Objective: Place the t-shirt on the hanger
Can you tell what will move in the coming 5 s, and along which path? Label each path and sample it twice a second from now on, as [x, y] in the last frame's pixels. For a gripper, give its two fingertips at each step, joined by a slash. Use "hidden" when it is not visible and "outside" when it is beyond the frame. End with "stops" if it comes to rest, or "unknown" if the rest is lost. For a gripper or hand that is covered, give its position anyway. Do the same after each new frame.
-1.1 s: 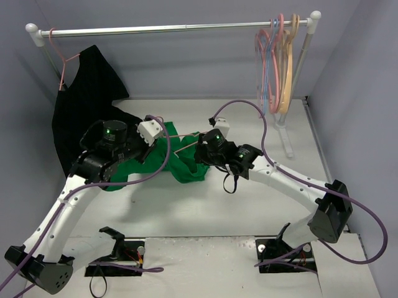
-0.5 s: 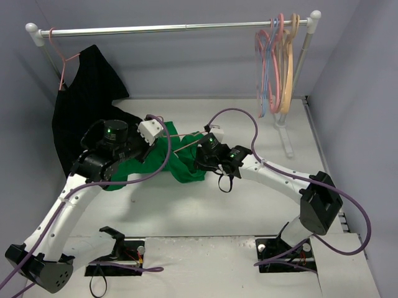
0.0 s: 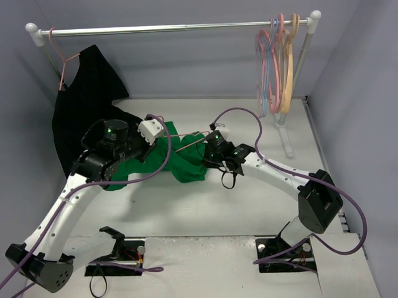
green t-shirt: [163, 158] [165, 158] [165, 158] [167, 150] [170, 131] [176, 133] [184, 142] [187, 149] [190, 150] [190, 152] [190, 154]
thin pink wire hanger: [171, 140] [170, 144] [170, 147] [170, 136] [165, 102] [174, 102] [184, 119] [183, 130] [183, 135] [184, 136] [187, 136]
left gripper: [148, 150]/[144, 148] [146, 158]/[142, 156] [147, 159]/[143, 157] [151, 147]/[147, 144] [148, 118]/[145, 115] [166, 110]/[163, 107] [177, 124]/[175, 122] [178, 137]/[176, 135] [179, 143]/[176, 141] [180, 144]/[177, 141] [182, 144]/[179, 141]
right gripper: [203, 163]/[205, 160] [213, 150]/[214, 147] [214, 139]/[215, 136] [206, 122]/[207, 119] [197, 97]/[199, 94] [200, 94]/[201, 90] [194, 111]/[196, 107] [192, 118]/[200, 118] [203, 116]/[220, 117] [224, 115]/[240, 121] [217, 129]/[233, 131]

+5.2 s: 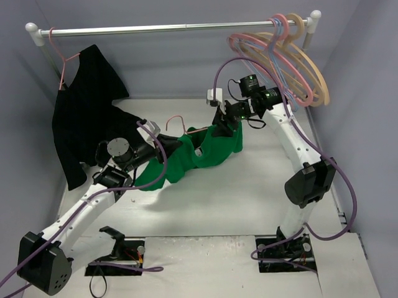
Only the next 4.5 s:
green t-shirt: [190, 155] [191, 152] [195, 143] [189, 117] [183, 104] [180, 107] [177, 109] [175, 112] stops
thin pink wire hanger: [188, 137] [187, 128] [190, 111] [193, 73] [193, 53] [186, 54] [178, 55] [172, 61] stops
left gripper: [183, 143]/[180, 140] [174, 135]/[172, 132] [152, 125]/[148, 122] [128, 108]/[104, 108] [110, 101]/[76, 103] [114, 110]/[81, 110] [118, 118]/[86, 117] [119, 121]/[87, 120] [116, 123]/[82, 122] [110, 145]/[71, 146]
right gripper: [213, 134]/[229, 135] [214, 135]/[219, 135] [219, 123]/[223, 125] [222, 92]/[225, 95] [220, 75]/[223, 78] [205, 78]/[208, 80] [190, 81]/[193, 82] [187, 89]/[199, 90] [208, 106]/[231, 106] [246, 150]/[264, 154]

